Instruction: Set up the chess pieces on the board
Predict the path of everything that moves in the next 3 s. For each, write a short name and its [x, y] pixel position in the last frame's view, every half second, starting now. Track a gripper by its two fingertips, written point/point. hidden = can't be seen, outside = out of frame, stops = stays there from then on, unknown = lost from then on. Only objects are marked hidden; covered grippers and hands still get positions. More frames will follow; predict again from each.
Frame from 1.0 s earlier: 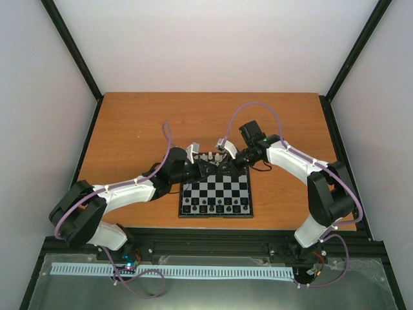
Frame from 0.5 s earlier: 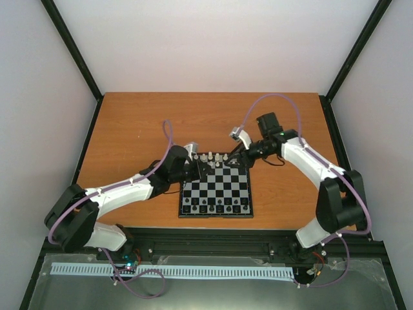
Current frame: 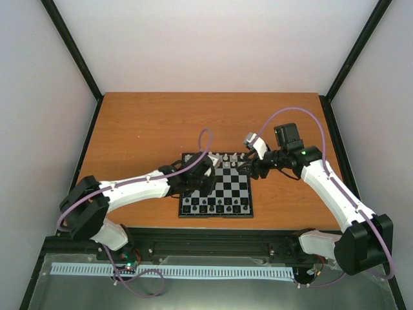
left gripper: [212, 192]/[208, 193] [212, 198]/[208, 200] [213, 200]/[209, 201] [214, 201]/[209, 201] [205, 187]/[200, 192] [183, 156]/[181, 171] [171, 147]/[170, 165]
right gripper: [237, 168]/[241, 173] [237, 168]/[241, 173] [237, 168]/[241, 173] [237, 168]/[241, 173] [243, 161]/[248, 170] [257, 147]/[263, 163] [264, 142]/[270, 161]

